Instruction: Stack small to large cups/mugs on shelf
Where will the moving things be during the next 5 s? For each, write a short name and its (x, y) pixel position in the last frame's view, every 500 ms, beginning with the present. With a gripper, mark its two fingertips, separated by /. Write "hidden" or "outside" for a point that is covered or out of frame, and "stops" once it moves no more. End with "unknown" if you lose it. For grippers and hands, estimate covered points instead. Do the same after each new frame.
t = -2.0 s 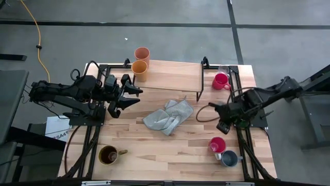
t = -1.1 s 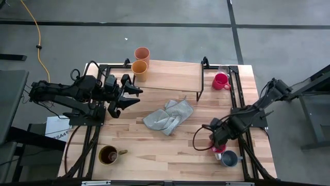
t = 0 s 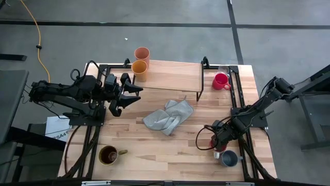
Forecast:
red mug with white handle: (217, 146) (219, 148) (201, 126) (182, 104) (176, 86) (172, 81) (168, 76) (166, 75) (166, 75) (166, 74) (169, 72)
robot's left gripper: (143, 89)/(141, 97) (143, 89)/(141, 97) (143, 90)/(141, 97) (143, 90)/(141, 97) (146, 88)/(146, 96) (154, 83)/(157, 92) (158, 80)/(161, 89) (158, 78)/(160, 86) (159, 82)/(160, 83) stops
robot's right gripper: (222, 141)/(223, 140) (223, 140)/(223, 140) (206, 119)/(206, 119) (189, 95)/(189, 95) (186, 81)/(186, 81) (181, 76)/(181, 76) (178, 74)/(178, 74) (176, 75)/(176, 75) (176, 74)/(176, 74) (175, 74)/(176, 74) (183, 65)/(187, 65)

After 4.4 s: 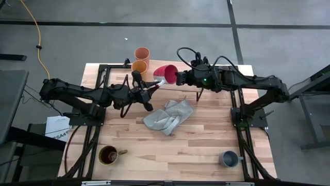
red mug with white handle: (166, 74) (168, 73) (171, 71) (170, 68) (163, 64) (161, 63) (162, 64) (162, 65) (162, 67) stops
robot's left gripper: (159, 81)/(160, 83) (159, 83)/(159, 85) (164, 75)/(165, 76) (167, 75)/(168, 76) (163, 67)/(164, 68) (161, 66)/(163, 66) (161, 67)/(164, 68) (162, 69)/(165, 70) (163, 72)/(166, 73) (163, 75)/(166, 76) (163, 76)/(166, 77)
robot's right gripper: (175, 74)/(176, 74) (179, 69)/(182, 69) (198, 59)/(202, 58) (200, 61)/(204, 59) stops

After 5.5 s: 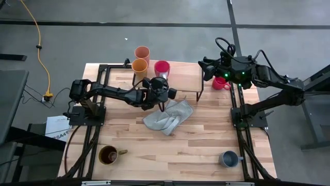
robot's left gripper: (164, 77)/(167, 78) (163, 76)/(166, 78) (164, 77)/(168, 79) (163, 76)/(172, 80) (162, 76)/(171, 80) (164, 75)/(174, 80) (151, 75)/(157, 82) (135, 86)/(135, 86) (118, 85)/(118, 85) stops
robot's right gripper: (198, 62)/(203, 60) (198, 62)/(203, 60) (198, 62)/(203, 60) (198, 62)/(203, 60) (198, 62)/(203, 60) (198, 62)/(203, 60) (195, 66)/(199, 63) (177, 78)/(181, 73) (172, 79)/(175, 74) (169, 82)/(171, 78) (162, 76)/(162, 75)

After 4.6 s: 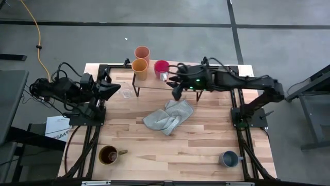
red mug with white handle: (161, 70) (161, 69) (161, 68) (160, 66) (158, 64) (158, 63) stops
robot's right gripper: (166, 82)/(168, 79) (162, 75)/(162, 75) (164, 74)/(164, 74) (164, 69)/(164, 69) (162, 68)/(162, 68) (164, 64)/(164, 64) (163, 64)/(163, 64) (156, 75)/(156, 75) (158, 70)/(158, 70) (159, 67)/(159, 67) (162, 70)/(162, 70)

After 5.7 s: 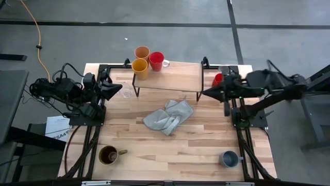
robot's left gripper: (123, 86)/(123, 86) (123, 87)/(123, 87) (123, 87)/(123, 87) (123, 87)/(123, 87) (125, 88)/(125, 89) (133, 102)/(133, 111) (115, 123)/(114, 133) (111, 140)/(109, 150) (114, 143)/(112, 152) (113, 146)/(113, 150) (112, 148)/(112, 149)

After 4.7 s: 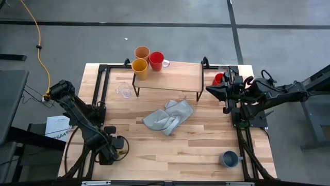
olive and teal glazed mug: (110, 154) (109, 155) (125, 145) (153, 117) (161, 105) (159, 102) (158, 102) (159, 92) (158, 85) (156, 79) (154, 76)
robot's left gripper: (113, 147)/(112, 150) (111, 148)/(111, 149) (123, 136)/(123, 137) (150, 106)/(150, 107) (157, 96)/(157, 97) (152, 95)/(152, 96) (152, 94)/(152, 95) (151, 85)/(151, 86) (152, 78)/(152, 79) (153, 72)/(153, 73) (151, 71)/(151, 72)
robot's right gripper: (206, 88)/(206, 88) (206, 88)/(206, 88) (206, 88)/(206, 88) (205, 89)/(205, 89) (203, 93)/(203, 93) (199, 99)/(199, 99) stops

